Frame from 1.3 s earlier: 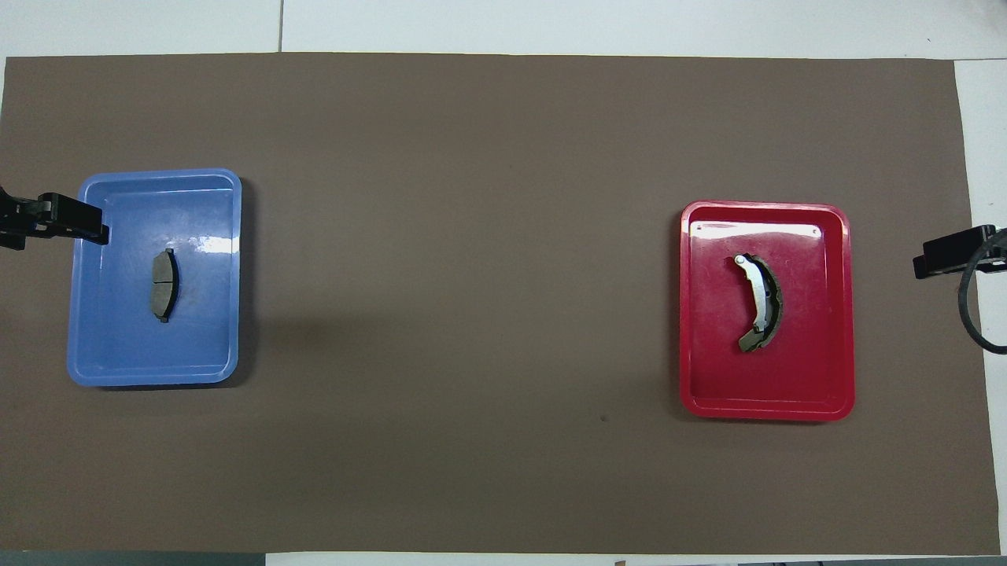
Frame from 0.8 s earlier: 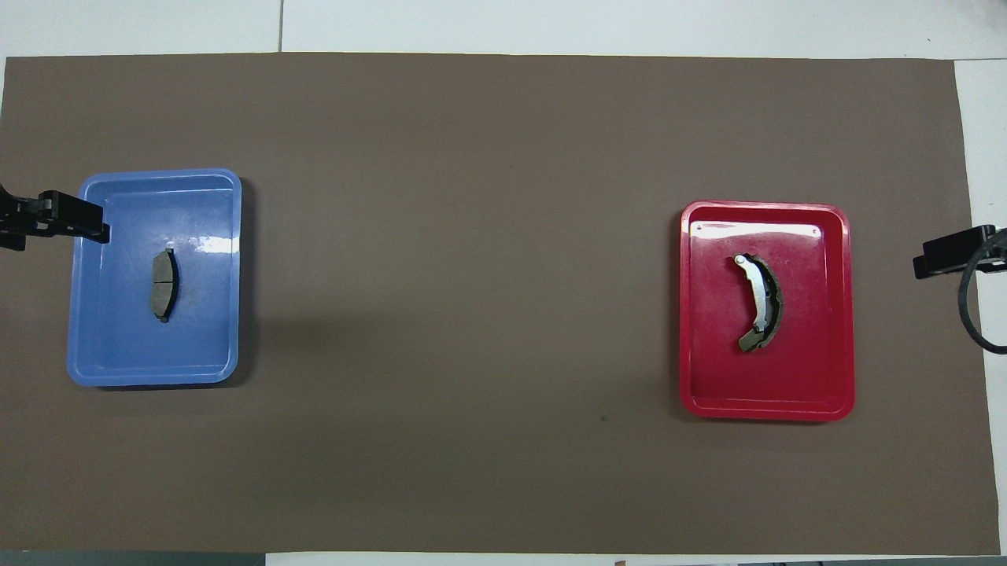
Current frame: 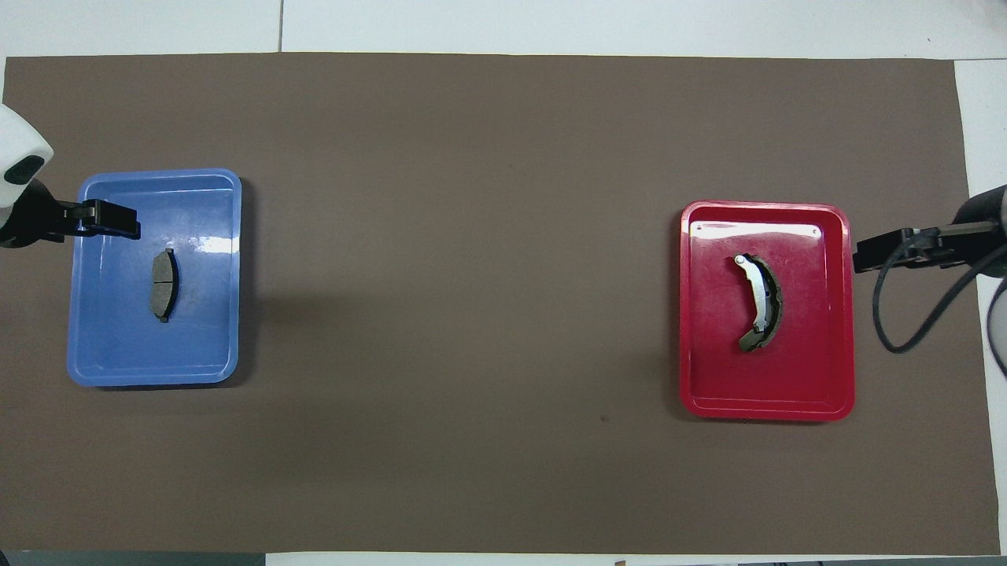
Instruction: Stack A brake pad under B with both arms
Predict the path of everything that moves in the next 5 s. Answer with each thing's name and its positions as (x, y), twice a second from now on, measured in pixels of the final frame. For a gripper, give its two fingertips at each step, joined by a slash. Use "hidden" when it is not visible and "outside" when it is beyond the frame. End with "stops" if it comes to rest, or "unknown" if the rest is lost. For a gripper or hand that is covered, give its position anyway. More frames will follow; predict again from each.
small grey brake pad: (164, 285) (164, 285) (164, 285) (164, 285) (164, 285) (174, 277) (285, 273) (418, 283) (453, 288) stops
curved brake shoe: (760, 302) (760, 302) (760, 302) (761, 302) (776, 285) (777, 278) (772, 275) (775, 267) (776, 265) (740, 263) (647, 255)
robot's left gripper: (128, 228)/(56, 232) (159, 247)/(98, 251) (184, 262)/(130, 265) (182, 277)/(135, 278) (180, 280)/(142, 280) (173, 277)/(149, 277) (289, 254)/(263, 255) (442, 276)/(418, 278) (463, 281)/(439, 282) (470, 278)/(418, 281) (374, 244)/(315, 251)
robot's right gripper: (943, 258)/(862, 263) (823, 282)/(760, 286) (785, 296)/(733, 300) (777, 299)/(751, 300) (793, 283)/(766, 284) (796, 273)/(769, 274) (789, 274)/(762, 276) (795, 261)/(767, 263) (795, 263)/(767, 264) (777, 260)/(749, 262) (630, 258)/(601, 258)

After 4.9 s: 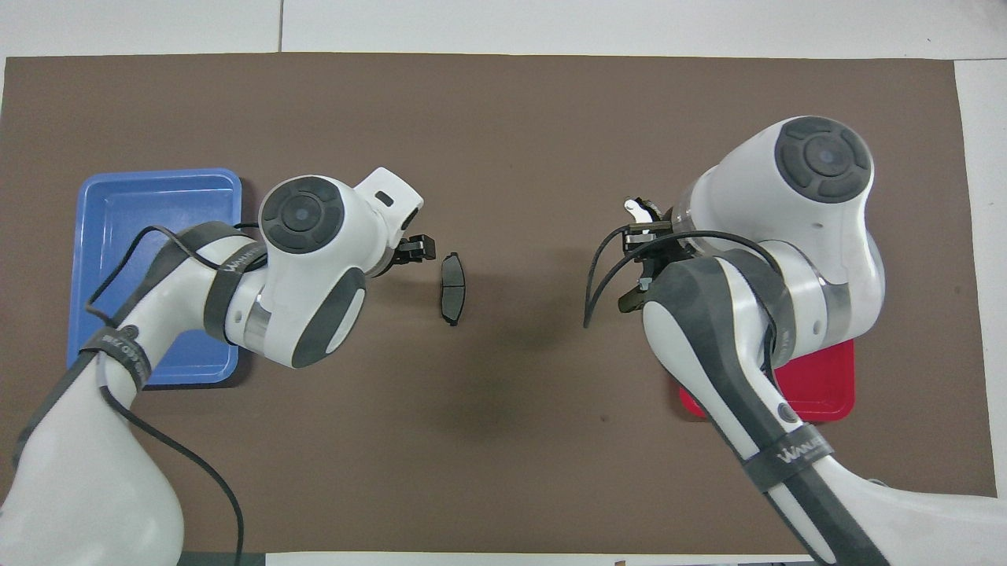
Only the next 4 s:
curved brake shoe: (647, 255) hidden hidden hidden hidden hidden (456, 296) stops
robot's left gripper: (415, 252)/(358, 259) (262, 239)/(197, 243) (126, 239)/(50, 243) (44, 231)/outside (64, 248)/outside (68, 243)/outside (67, 234)/outside stops
robot's right gripper: (668, 255)/(639, 255) (517, 268)/(489, 266) (475, 277)/(449, 277) (479, 287)/(454, 287) (481, 293)/(453, 294) (530, 248)/(471, 245) (799, 220)/(727, 210) (987, 266)/(899, 259) outside/(933, 262)

